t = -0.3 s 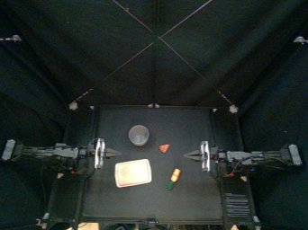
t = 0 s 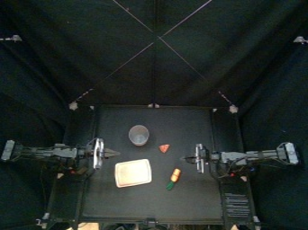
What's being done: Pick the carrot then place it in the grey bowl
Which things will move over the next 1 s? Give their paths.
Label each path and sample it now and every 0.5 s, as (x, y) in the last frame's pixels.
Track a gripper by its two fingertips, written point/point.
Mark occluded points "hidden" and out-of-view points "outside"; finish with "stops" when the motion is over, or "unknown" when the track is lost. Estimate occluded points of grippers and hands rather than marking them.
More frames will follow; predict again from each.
right gripper: (180, 158)/(180, 160) (180, 173)/(181, 176) (177, 168)/(180, 181)

